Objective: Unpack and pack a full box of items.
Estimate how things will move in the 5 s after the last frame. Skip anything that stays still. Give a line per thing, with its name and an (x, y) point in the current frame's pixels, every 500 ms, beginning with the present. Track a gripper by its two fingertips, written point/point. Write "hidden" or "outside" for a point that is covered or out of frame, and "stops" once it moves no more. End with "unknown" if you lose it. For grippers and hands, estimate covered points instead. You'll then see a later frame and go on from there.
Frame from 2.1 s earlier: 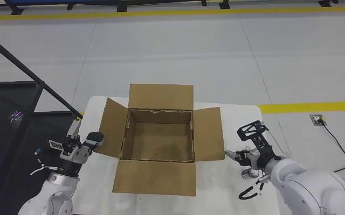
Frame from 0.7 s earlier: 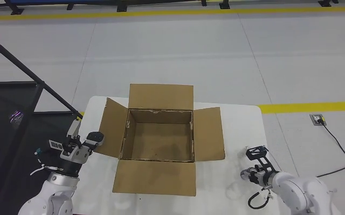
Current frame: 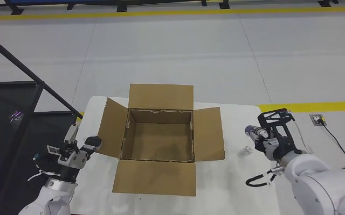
metal spray can: (256, 132) (199, 122) hidden hidden hidden hidden (165, 137) stops
small clear bottle: (245, 152) hidden (245, 152) (245, 152) (245, 152) (245, 152) (245, 152) (246, 151) (242, 149) (217, 137) hidden
robot's left gripper: (98, 138)/(72, 125) (86, 145)/(54, 134) (82, 147)/(48, 137) stops
robot's right gripper: (253, 133)/(263, 130) (189, 110)/(198, 106) (165, 130)/(172, 126) (160, 140)/(170, 132) (147, 140)/(171, 120) (193, 134)/(230, 116) (247, 157)/(282, 154) (236, 154)/(263, 149) (246, 148)/(251, 147) (238, 121)/(246, 119) (173, 135)/(178, 131)

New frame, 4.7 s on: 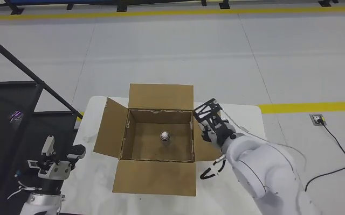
small clear bottle: (208, 132) hidden hidden hidden (178, 141) stops
robot's left gripper: (82, 147)/(48, 137) (82, 147)/(48, 137) (82, 147)/(48, 137) (80, 146)/(46, 136) (73, 144)/(48, 135) (73, 144)/(48, 135) (73, 144)/(48, 135) (84, 137)/(68, 128) (96, 137)/(86, 129) (121, 143)/(119, 134) (126, 144)/(129, 135)
robot's right gripper: (202, 123)/(208, 119) (171, 143)/(176, 139) (164, 152)/(184, 134) (160, 150)/(187, 126) (166, 148)/(198, 123) (166, 148)/(198, 123) (166, 148)/(198, 123) (175, 140)/(213, 121) (188, 138)/(223, 125) (206, 134)/(232, 134) (204, 134)/(220, 130)

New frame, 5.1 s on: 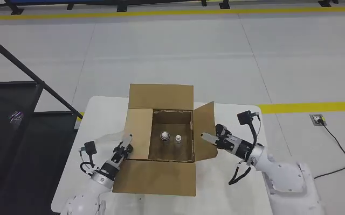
robot's left gripper: (127, 144)/(130, 135) (128, 144)/(131, 134) (125, 143)/(127, 133) (125, 142)/(127, 130) (117, 137)/(115, 126) (93, 144)/(85, 132) (91, 148)/(83, 136) (96, 163)/(97, 151) (107, 171)/(109, 160) (114, 178)/(116, 168) (123, 185)/(123, 176)
robot's right gripper: (202, 136)/(215, 129) (168, 138)/(188, 126) (157, 138)/(178, 130) (158, 138)/(181, 132) (157, 135)/(181, 127) (163, 129)/(190, 119) (163, 129)/(189, 118) (171, 120)/(196, 115) (173, 117)/(197, 113) (173, 118)/(197, 114) (181, 111)/(205, 112)

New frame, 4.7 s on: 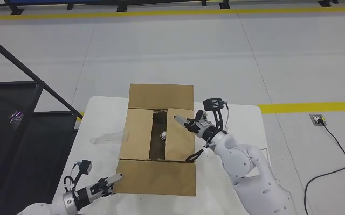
cardboard box: (159, 138) (159, 135) (160, 132) (160, 129) (160, 128) (160, 129) (159, 133) (157, 137) stops
robot's left gripper: (118, 184)/(120, 174) (125, 181)/(120, 171) (127, 173)/(116, 160) (129, 159)/(117, 144) (130, 156)/(120, 141) (129, 154)/(121, 139) (131, 154)/(126, 139) (133, 153)/(131, 139) (134, 153)/(132, 139) (133, 154)/(132, 139) (132, 153)/(130, 138)
robot's right gripper: (174, 117)/(199, 114) (182, 110)/(206, 112) (191, 101)/(213, 106) (188, 91)/(207, 96) (182, 87)/(196, 93) (179, 89)/(192, 94) (178, 95)/(187, 94) (175, 103)/(183, 99) (176, 109)/(184, 105) (170, 110)/(180, 108) (167, 112)/(179, 111)

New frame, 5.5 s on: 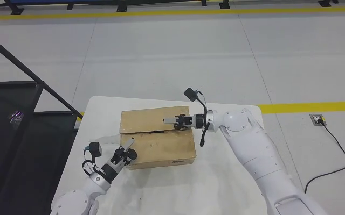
clear tape strip: (105, 141) (105, 141) (105, 141) (105, 141) (105, 141) (105, 141) (105, 141) (100, 134) (97, 128) (96, 124) (99, 123)
robot's left gripper: (133, 152)/(132, 138) (133, 152)/(132, 137) (122, 150)/(118, 135) (102, 150)/(96, 132) (104, 154)/(100, 135) (116, 155)/(104, 133) (118, 141)/(100, 122) (103, 133)/(80, 120) (106, 127)/(84, 114) (110, 126)/(95, 114) (118, 126)/(107, 115)
robot's right gripper: (164, 120)/(175, 123) (162, 125)/(174, 127) (162, 124)/(174, 128) (165, 126)/(176, 128) (165, 125)/(176, 128) (165, 125)/(176, 128) (165, 125)/(176, 128) (165, 125)/(176, 128) (165, 125)/(176, 128) (165, 127)/(176, 130) (165, 128)/(176, 131)

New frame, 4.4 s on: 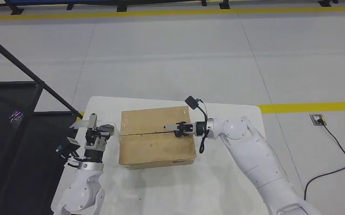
clear tape strip: (95, 125) (99, 123) (102, 122) (106, 123) (115, 126) (126, 128) (137, 130) (146, 130) (150, 130) stops
robot's left gripper: (109, 126)/(92, 114) (116, 126)/(104, 115) (122, 127)/(114, 116) (128, 126)/(125, 116) (134, 127)/(135, 116) (139, 130)/(146, 119) (143, 129)/(150, 119) (149, 128)/(157, 119) (154, 127)/(162, 118) (109, 117)/(95, 103) (98, 130)/(83, 115)
robot's right gripper: (165, 127)/(176, 130) (165, 128)/(176, 131) (165, 129)/(176, 132) (165, 129)/(176, 131) (168, 131)/(177, 130) (173, 135)/(182, 133) (181, 137)/(189, 132) (186, 137)/(193, 133) (194, 130)/(201, 126) (173, 137)/(183, 121) (146, 121)/(162, 118)

